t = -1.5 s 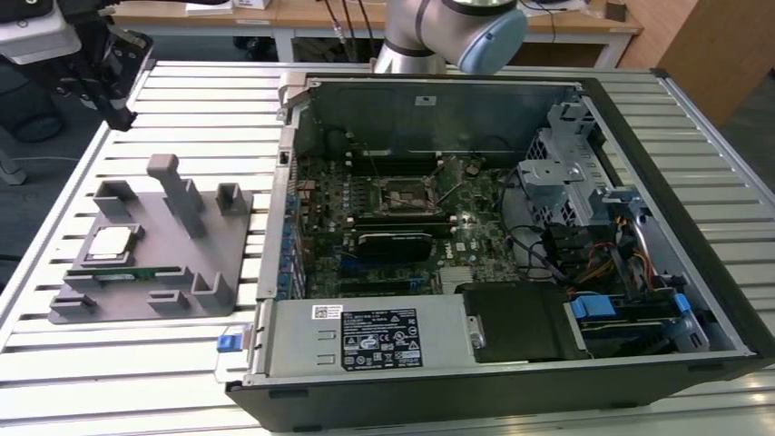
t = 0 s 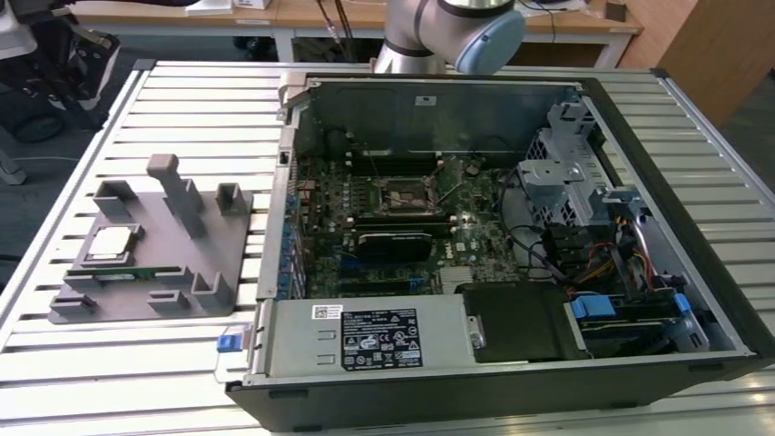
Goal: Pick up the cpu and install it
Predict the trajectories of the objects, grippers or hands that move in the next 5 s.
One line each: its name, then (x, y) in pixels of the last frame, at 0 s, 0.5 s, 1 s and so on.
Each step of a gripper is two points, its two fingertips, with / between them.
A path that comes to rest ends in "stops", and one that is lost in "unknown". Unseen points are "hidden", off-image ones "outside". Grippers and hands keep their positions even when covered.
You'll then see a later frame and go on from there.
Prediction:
gripper: (103, 135)/(103, 135) (94, 136)/(93, 136) (83, 136)/(83, 136) (72, 137)/(72, 137) (61, 138)/(61, 138) (52, 139)/(52, 139) (46, 139)/(46, 139) (45, 139)/(45, 139) (45, 140)/(45, 140) (48, 145)/(47, 145) (53, 152)/(50, 152)

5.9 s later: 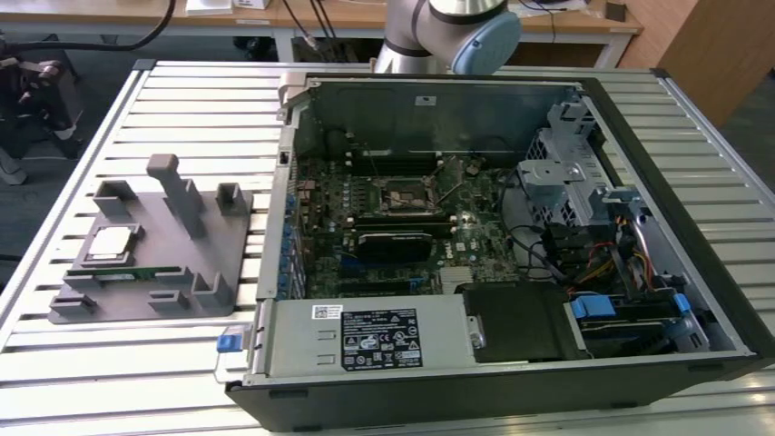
gripper: (77, 162)/(39, 162) (87, 166)/(35, 167) (91, 173)/(34, 175) (95, 179)/(39, 181) (97, 185)/(42, 186) (100, 190)/(45, 192) (104, 195)/(49, 197) (107, 200)/(54, 202) (110, 206)/(58, 208) (112, 208)/(59, 210) (115, 214)/(63, 216)

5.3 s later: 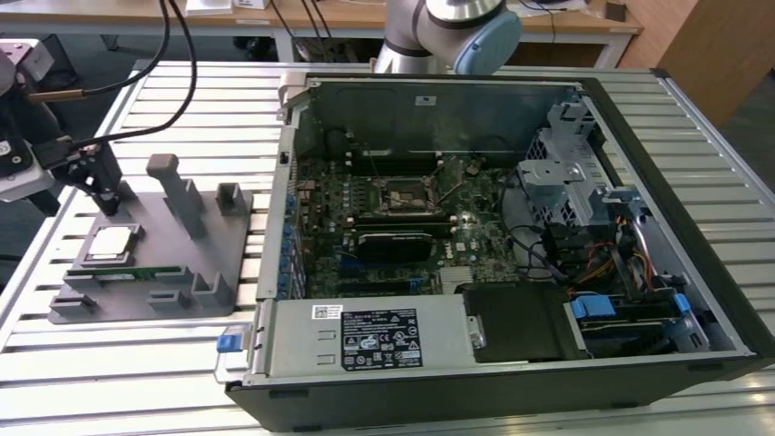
gripper: (117, 217)/(65, 219) (118, 218)/(67, 221) (120, 220)/(68, 223) (123, 224)/(72, 228) (126, 228)/(76, 232) (128, 231)/(79, 235) (130, 235)/(82, 239) (132, 238)/(84, 242) (133, 240)/(85, 244) (135, 243)/(88, 247) (136, 245)/(89, 248)

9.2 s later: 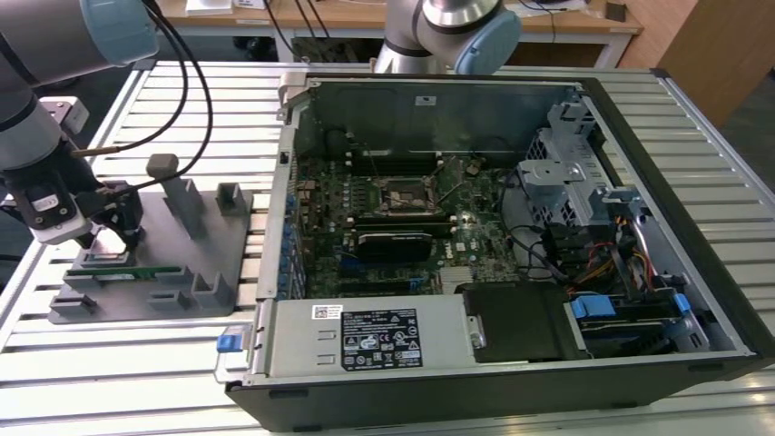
silver square CPU: (110, 242) (110, 242) (110, 242) (109, 242) (108, 239) (105, 235) (104, 234) (104, 233) (102, 231) stops
gripper: (136, 248)/(97, 250) (136, 248)/(97, 250) (135, 248)/(96, 250) (135, 248)/(96, 250) (132, 248)/(99, 249) (130, 245)/(96, 246) (129, 244)/(96, 245) (129, 243)/(96, 244) (128, 242)/(94, 243) (126, 239)/(92, 240) (124, 237)/(90, 238)

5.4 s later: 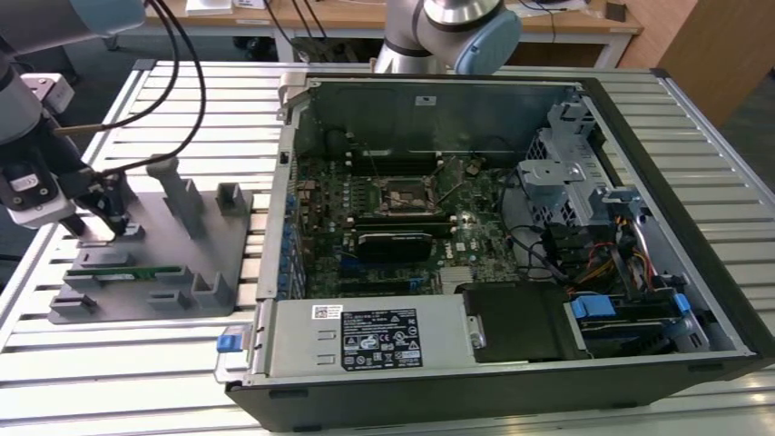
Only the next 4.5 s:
silver square CPU: (97, 225) (96, 224) (95, 223) (93, 222) (92, 219) (90, 217) stops
gripper: (124, 236)/(89, 237) (123, 235)/(88, 236) (122, 233)/(87, 235) (120, 232)/(85, 233) (119, 230)/(83, 231) (117, 228)/(82, 229) stops

